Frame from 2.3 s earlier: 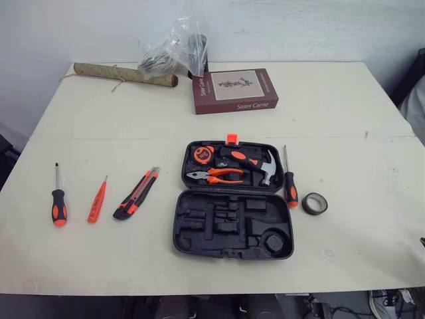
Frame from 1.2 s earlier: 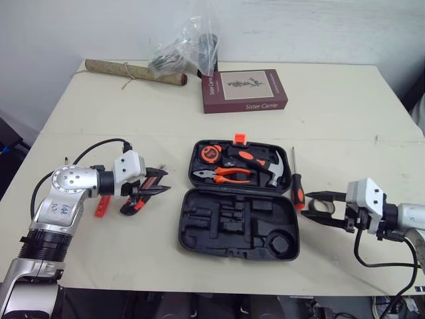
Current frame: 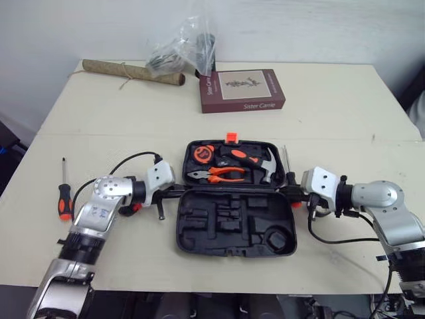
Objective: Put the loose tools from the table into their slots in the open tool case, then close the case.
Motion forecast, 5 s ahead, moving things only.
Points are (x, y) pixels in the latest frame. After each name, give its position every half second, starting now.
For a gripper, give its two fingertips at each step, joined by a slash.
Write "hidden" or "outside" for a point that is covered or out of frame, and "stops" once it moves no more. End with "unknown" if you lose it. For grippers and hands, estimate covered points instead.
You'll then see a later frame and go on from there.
black plastic tool case: (236, 199) (225, 208) (222, 211) (223, 211) (221, 211) stops
black and orange screwdriver: (64, 194) (64, 195) (65, 194) (67, 193) (63, 196) (62, 196) (65, 194) (67, 193) (95, 153) (150, 170) (202, 207)
left gripper: (191, 188)/(190, 191) (180, 197)/(179, 202) (145, 197)/(145, 201) outside (0, 186)/(22, 195) (31, 187)/(54, 190) (57, 195)/(86, 190) (62, 201)/(81, 198) (87, 162)/(98, 169) (137, 174)/(142, 184) (186, 205)/(185, 214)
right gripper: (276, 190)/(276, 193) (268, 195)/(268, 199) (290, 195)/(290, 200) (365, 195)/(353, 213) (385, 183)/(365, 212) (329, 162)/(315, 200) (296, 159)/(289, 205) (286, 168)/(283, 217) (302, 165)/(296, 213) (312, 173)/(305, 218) (315, 184)/(309, 229)

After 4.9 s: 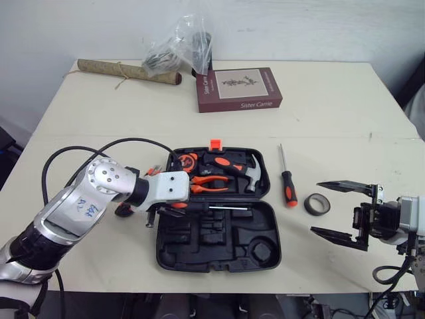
left gripper: (186, 205)/(185, 215) (187, 203)/(186, 213) (189, 204)/(189, 213) (191, 207)/(190, 217) (192, 203)/(192, 217) (195, 198)/(195, 213) (205, 199)/(205, 203) (208, 199)/(207, 204) (193, 192)/(192, 206) (164, 187)/(167, 208) (83, 194)/(103, 214)
right gripper: (316, 184)/(310, 229) (310, 185)/(305, 230) (301, 177)/(296, 223) (296, 174)/(290, 219) (295, 178)/(290, 222) (296, 183)/(291, 226) (297, 182)/(292, 225) (301, 183)/(295, 224) (326, 187)/(313, 223) (353, 193)/(334, 223) (389, 204)/(362, 225)

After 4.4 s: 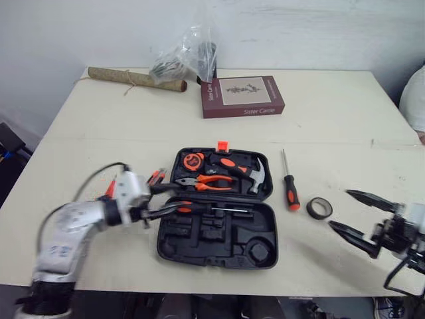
black and orange screwdriver: (290, 184) (286, 182) (284, 180) (286, 181) (289, 178) (302, 163) (279, 179) (248, 202) (230, 217) stops
orange voltage tester pen: (106, 199) (101, 201) (99, 202) (100, 200) (101, 199) (100, 199) (98, 200) stops
black and orange utility knife: (143, 193) (139, 195) (137, 195) (138, 193) (139, 193) (138, 193) (137, 194) stops
left gripper: (181, 185)/(179, 207) (99, 193)/(116, 213) (86, 193)/(107, 216) (176, 182)/(179, 218) (192, 183)/(195, 221) (191, 182)/(192, 221) (178, 191)/(181, 231) (161, 204)/(168, 244) (151, 210)/(160, 251) (150, 208)/(160, 247) (150, 206)/(161, 244)
right gripper: (345, 191)/(328, 223) (381, 202)/(356, 225) (376, 198)/(348, 216) (308, 172)/(284, 190) (299, 173)/(281, 193) (312, 163)/(297, 177) (288, 178)/(279, 190) (256, 199)/(253, 210) (237, 213)/(237, 223) (241, 211)/(242, 240) (232, 210)/(233, 236)

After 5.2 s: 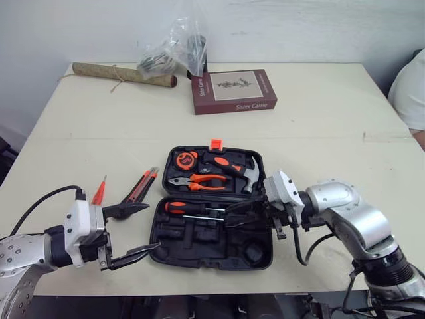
orange voltage tester pen: (96, 201) (96, 201) (96, 202) (96, 203) (95, 203) (94, 203) (98, 201) (99, 200) (118, 191) (140, 190) (161, 206)
left gripper: (150, 205)/(161, 243) (100, 208)/(117, 238) (50, 210)/(73, 232) (0, 213)/(29, 227) (34, 209)/(64, 215) (68, 205)/(100, 203) (78, 207)/(110, 204) (89, 209)/(105, 208) (110, 195)/(119, 200) (133, 190)/(138, 200) (155, 205)/(158, 215)
right gripper: (225, 210)/(225, 226) (266, 203)/(261, 223) (307, 195)/(297, 220) (347, 188)/(333, 217) (317, 176)/(305, 211) (288, 165)/(277, 205) (285, 170)/(276, 210) (282, 174)/(275, 215) (290, 182)/(283, 223) (295, 190)/(290, 231) (294, 193)/(290, 236)

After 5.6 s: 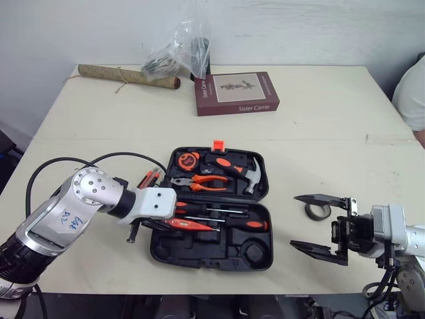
left gripper: (182, 222)/(181, 233) (182, 215)/(182, 238) (181, 222)/(181, 231) (194, 215)/(194, 219) (197, 220)/(196, 223) (168, 215)/(173, 222) (58, 190)/(84, 209) (44, 202)/(74, 216) (111, 194)/(137, 207) (126, 188)/(146, 198) (140, 188)/(150, 202)
right gripper: (294, 197)/(290, 242) (292, 195)/(288, 239) (290, 193)/(287, 236) (290, 198)/(287, 240) (297, 207)/(294, 247) (328, 213)/(320, 248) (408, 205)/(385, 232) (390, 198)/(368, 225) (317, 172)/(302, 209) (294, 175)/(284, 217) (305, 175)/(295, 216)

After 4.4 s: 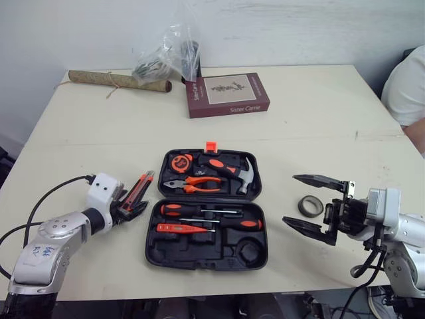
black and orange utility knife: (131, 197) (127, 183) (191, 247) (191, 250) (191, 252) (192, 252) (194, 251) (196, 250) (196, 250) (192, 252) (190, 253)
left gripper: (126, 191)/(148, 201) (127, 174)/(139, 187) (189, 243)/(191, 262) (193, 245)/(195, 264) (197, 243)/(197, 266) (195, 230)/(196, 266) (198, 238)/(199, 262) (201, 247)/(201, 258) (173, 238)/(178, 245) (98, 203)/(118, 217) (97, 175)/(120, 199)
right gripper: (292, 176)/(282, 219) (303, 171)/(293, 212) (311, 193)/(304, 233) (313, 195)/(306, 235) (315, 196)/(307, 237) (318, 198)/(310, 237) (316, 199)/(308, 237) (315, 201)/(307, 237) (338, 201)/(328, 234) (397, 198)/(382, 224) (400, 189)/(373, 209)

